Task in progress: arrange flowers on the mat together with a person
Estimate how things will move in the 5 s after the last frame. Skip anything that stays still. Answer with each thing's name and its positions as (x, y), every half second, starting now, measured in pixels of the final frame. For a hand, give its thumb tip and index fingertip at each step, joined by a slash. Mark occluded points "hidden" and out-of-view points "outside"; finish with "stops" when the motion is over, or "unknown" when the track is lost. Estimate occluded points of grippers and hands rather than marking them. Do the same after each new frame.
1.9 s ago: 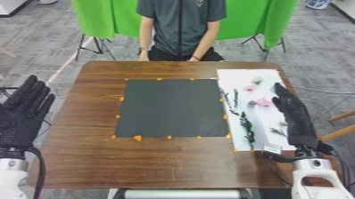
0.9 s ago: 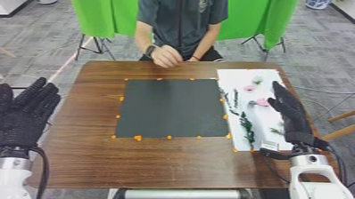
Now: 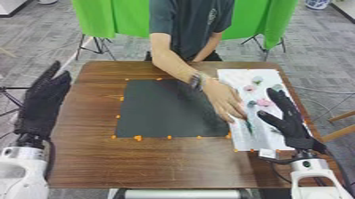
dark green leafy sprig: (246, 121) (141, 120) stops
light green branched sprig: (288, 134) (288, 134) (288, 134) (288, 134) (289, 135) (289, 136) (290, 137) (285, 128) (280, 120) (244, 114) (203, 115)
left robot hand: (37, 85)/(58, 62) (1, 89)/(20, 83) (0, 101)/(16, 93) (0, 103)/(18, 94) (2, 102)/(21, 93) (5, 102)/(26, 93) (8, 102)/(30, 92) (11, 102)/(32, 92) (14, 102)/(34, 91) (16, 100)/(36, 90) (23, 101)/(42, 92)
right robot hand: (257, 113)/(268, 89) (262, 118)/(271, 99) (273, 119)/(285, 101) (284, 124)/(301, 114) (289, 130)/(306, 123) (290, 135)/(302, 128) (292, 140)/(298, 133) (288, 131)/(295, 125) (284, 122)/(291, 116) (248, 115)/(255, 110) (207, 114)/(213, 108)
human hand on the left: (242, 106)/(247, 117) (144, 99)/(143, 111) (145, 98)/(142, 107) (149, 66)/(146, 74) (152, 52)/(150, 59) (154, 54)/(151, 59) stops

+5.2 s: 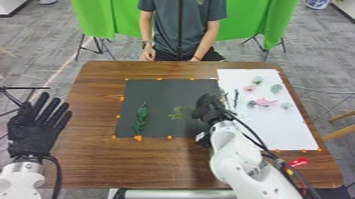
light green branched sprig: (187, 117) (180, 120) (175, 121) (175, 120) (172, 121) stops
left robot hand: (27, 102)/(45, 93) (33, 101)/(52, 92) (36, 101)/(54, 92) (42, 101)/(60, 93) (57, 98)/(75, 91) (62, 97)/(79, 90) (62, 97)/(79, 90) (60, 97)/(78, 90) (54, 97)/(73, 90) (33, 96)/(57, 88) (16, 95)/(44, 86)
right robot hand: (192, 115)/(197, 108) (182, 118)/(188, 111) (179, 121)/(186, 113) (184, 125)/(190, 117) (179, 132)/(184, 123) (173, 132)/(177, 125) (169, 132)/(174, 125) (168, 132)/(173, 124) (179, 121)/(179, 111) (215, 93)/(215, 79) (251, 84)/(253, 68)
human hand on the left: (155, 55)/(153, 60) (155, 55)/(153, 60) (155, 55)/(153, 60) (155, 55)/(153, 60) (155, 55)/(153, 60) (155, 55)/(153, 60) (155, 55)/(153, 60) (155, 55)/(153, 60) (155, 55)/(153, 60) (154, 54)/(152, 60) (172, 56)/(173, 60)

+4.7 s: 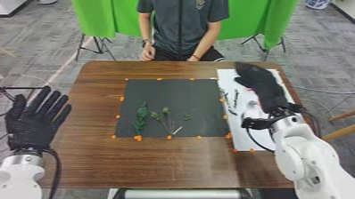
dark forked twig: (230, 102) (230, 102) (230, 102) (213, 111) (197, 121) stops
left robot hand: (21, 95)/(48, 87) (14, 95)/(41, 85) (10, 95)/(37, 84) (12, 95)/(39, 85) (14, 95)/(40, 85) (15, 95)/(41, 85) (17, 96)/(43, 86) (18, 98)/(44, 87) (20, 99)/(45, 89) (21, 99)/(46, 89) (25, 98)/(50, 89)
right robot hand: (235, 79)/(236, 64) (261, 88)/(265, 72) (285, 95)/(291, 78) (281, 98)/(286, 81) (272, 101)/(273, 85) (260, 104)/(257, 87) (254, 108)/(251, 91) (252, 111)/(248, 98) (249, 112)/(246, 103) (237, 108)/(234, 100) (175, 103)/(172, 96)
human hand on the left: (154, 54)/(152, 59) (184, 57)/(187, 61) (215, 77)/(221, 78) (208, 103)/(212, 103) (192, 111)/(196, 113) (159, 73)/(159, 77) (142, 55)/(138, 60) (147, 60)/(143, 64) (149, 61)/(145, 65) stops

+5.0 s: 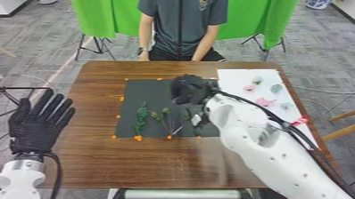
large pink flower: (265, 102) (265, 102) (265, 102) (265, 102) (265, 102) (265, 102) hidden hidden (265, 102) (265, 102) (251, 95)
left robot hand: (25, 98)/(50, 89) (30, 97)/(54, 88) (34, 96)/(57, 86) (36, 95)/(59, 86) (35, 96)/(58, 87) (33, 98)/(55, 88) (27, 98)/(51, 89) (23, 98)/(47, 89) (19, 100)/(43, 90) stops
right robot hand: (175, 103)/(172, 96) (136, 110)/(132, 102) (122, 114)/(118, 107) (127, 118)/(122, 109) (128, 117)/(122, 107) (126, 115)/(120, 104) (176, 101)/(173, 88) (225, 91)/(224, 75) (255, 96)/(258, 77) (273, 100)/(280, 81) (284, 97)/(296, 75)
human hand on the left: (149, 61)/(145, 65) (148, 61)/(145, 65) (148, 61)/(144, 65) (148, 61)/(144, 65) (148, 61)/(144, 65) (148, 61)/(144, 65) (148, 61)/(144, 65) (148, 61)/(145, 65) (187, 68)/(188, 72) (241, 82)/(248, 85) (249, 93)/(254, 95)

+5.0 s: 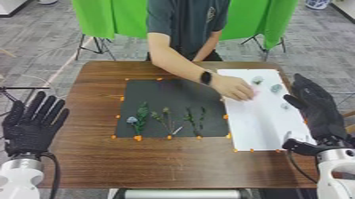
large pink flower: (251, 95) (145, 92) (143, 96) stops
white flower: (286, 106) (286, 106) hidden hidden hidden hidden hidden (283, 107) (254, 106) (192, 100) (161, 103)
left robot hand: (18, 101)/(42, 92) (19, 102)/(42, 92) (20, 104)/(44, 95) (21, 104)/(44, 94) (22, 103)/(45, 94) (24, 103)/(46, 94) (26, 102)/(48, 92) (27, 102)/(48, 92) (24, 104)/(45, 94) (28, 105)/(49, 95) (37, 103)/(57, 94)
right robot hand: (284, 97)/(296, 75) (287, 103)/(300, 79) (250, 102)/(262, 81) (246, 92)/(254, 69) (257, 88)/(266, 65) (276, 99)/(288, 78) (277, 108)/(286, 92) (276, 113)/(281, 102) (250, 109)/(251, 102) (190, 102)/(190, 95) (159, 106)/(158, 97)
human hand on the left: (249, 93)/(254, 95) (144, 88)/(142, 94) (141, 59)/(138, 65) (150, 56)/(146, 62) (157, 59)/(153, 64) stops

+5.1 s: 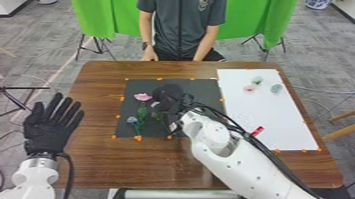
white flower: (156, 104) hidden hidden hidden hidden (161, 111) stops
small pink flower: (250, 88) (250, 88) (250, 88) (250, 88) hidden hidden hidden hidden (250, 88) (214, 90) (177, 110)
left robot hand: (39, 102)/(59, 93) (41, 103)/(61, 94) (43, 103)/(63, 94) (44, 102)/(64, 93) (36, 103)/(56, 94) (27, 104)/(48, 94) (21, 104)/(43, 94) (20, 103)/(42, 93) stops
right robot hand: (154, 108)/(153, 98) (153, 111)/(151, 101) (152, 114)/(149, 104) (153, 111)/(149, 99) (177, 88)/(174, 75) (214, 79)/(213, 63) (248, 90)/(251, 68) (255, 93)/(260, 71) (262, 95)/(268, 73) (263, 97)/(268, 76) (258, 98)/(262, 80)
human hand on the left: (158, 59)/(153, 64) (158, 59)/(153, 64) (158, 59)/(153, 64) (158, 59)/(153, 64) (158, 59)/(153, 64) (158, 59)/(153, 64) (172, 63)/(170, 67) (208, 73)/(212, 75) (240, 83)/(247, 83) (213, 85)/(217, 86) (175, 96)/(180, 98)

